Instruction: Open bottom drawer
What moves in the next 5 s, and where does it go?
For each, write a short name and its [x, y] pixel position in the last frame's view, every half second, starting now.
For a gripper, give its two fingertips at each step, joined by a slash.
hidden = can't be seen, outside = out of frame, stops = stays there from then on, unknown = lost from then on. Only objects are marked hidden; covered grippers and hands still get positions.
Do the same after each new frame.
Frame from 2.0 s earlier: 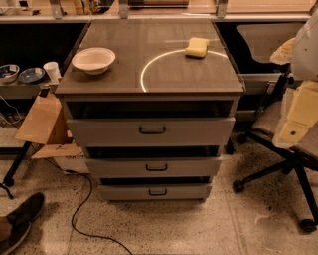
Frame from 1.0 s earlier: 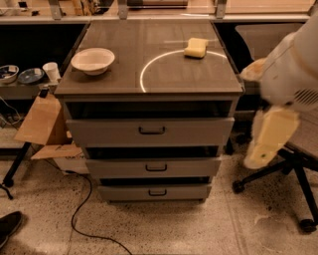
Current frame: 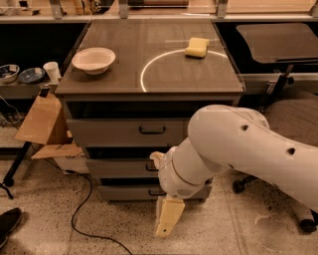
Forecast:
robot gripper: [151, 156]/[160, 235] [152, 155]/[157, 231] [160, 164]/[158, 229] [164, 174]/[160, 230] [166, 180]/[158, 233] [168, 179]/[157, 228] [169, 178]/[158, 222] [168, 181]/[155, 221] [167, 181]/[155, 221] [170, 182]/[157, 221] [173, 183]/[160, 222]

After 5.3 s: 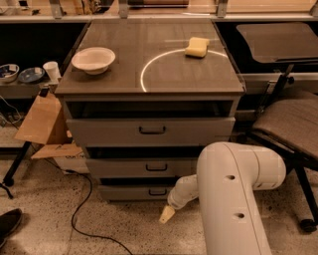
robot gripper: [175, 184]/[162, 222] [177, 183]/[164, 220] [177, 182]/[164, 218] [175, 180]/[162, 215] [171, 178]/[159, 213] [168, 176]/[156, 210] [167, 176]/[155, 209] [167, 176]/[155, 209] [166, 177]/[154, 210] [166, 181]/[154, 214] [166, 185]/[155, 218]

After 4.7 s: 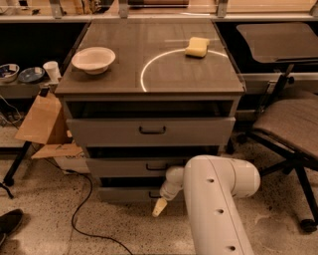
gray drawer with black handle: [155, 192] [155, 193] [155, 194] [155, 195] [156, 197] [155, 199] [155, 202] [156, 208] [156, 211] stops
robot gripper: [166, 182]/[155, 216] [167, 186]/[155, 219] [167, 188]/[156, 221] [168, 190]/[157, 224] [170, 194]/[160, 229] [170, 198]/[161, 229] [172, 203]/[165, 226] [175, 215]/[170, 237] [176, 221]/[171, 242] stops

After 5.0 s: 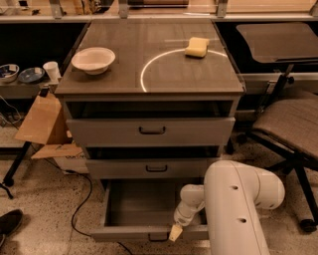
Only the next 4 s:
gray drawer with black handle: [156, 211] [156, 211] [156, 211] [156, 213] [156, 217] [156, 218] [156, 220] stops
robot gripper: [176, 221]/[171, 241] [177, 218]/[171, 247] [179, 219]/[172, 253] [181, 224]/[175, 253] [186, 231]/[180, 253] [188, 234]/[182, 253] [189, 237]/[184, 253] [191, 238]/[187, 253] [194, 241]/[190, 253]

